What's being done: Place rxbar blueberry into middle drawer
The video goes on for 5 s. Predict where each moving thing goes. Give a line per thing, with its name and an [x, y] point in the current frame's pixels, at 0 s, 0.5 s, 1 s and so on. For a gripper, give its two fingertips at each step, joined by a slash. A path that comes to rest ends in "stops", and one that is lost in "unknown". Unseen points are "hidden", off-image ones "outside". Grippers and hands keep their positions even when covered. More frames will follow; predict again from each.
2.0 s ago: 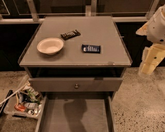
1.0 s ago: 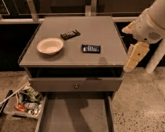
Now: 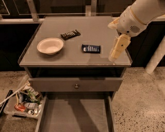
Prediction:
robot gripper: [111, 60]/[108, 26] [106, 58]/[104, 26] [103, 56]/[101, 26] [101, 55]/[100, 28] [100, 56]/[98, 31] [98, 56]/[96, 33] [96, 56]/[93, 34] [95, 56]/[93, 37] [93, 55]/[92, 43] [92, 53]/[92, 44] [92, 52]/[91, 45]

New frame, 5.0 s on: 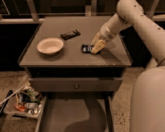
blue snack bar: [91, 49] [93, 49] [97, 51] [103, 54] [109, 56] [110, 66] [108, 79] [104, 88] [100, 92] [97, 96] [93, 99]
robot gripper: [92, 52]/[91, 45] [94, 53]/[93, 45] [98, 55]/[97, 46] [104, 58]/[103, 48] [109, 61]/[109, 50] [110, 72]/[111, 60] [107, 85]/[108, 73] [102, 93]/[104, 82] [99, 98]/[101, 86] [96, 102]/[98, 91] [92, 105]/[94, 94]

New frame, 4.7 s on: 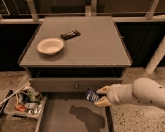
blue snack bar: [96, 97] [92, 100] [88, 102] [84, 104] [79, 106] [78, 107] [79, 108] [82, 108] [85, 109] stops
robot gripper: [95, 103]/[97, 92] [91, 106]/[93, 95] [87, 108]/[89, 97] [82, 110]/[85, 99] [78, 111]/[80, 101] [76, 113]/[79, 103] [78, 113]/[80, 104] [81, 113]/[83, 104] [84, 113]/[85, 105] [84, 113]/[86, 104] [84, 112]/[86, 103]

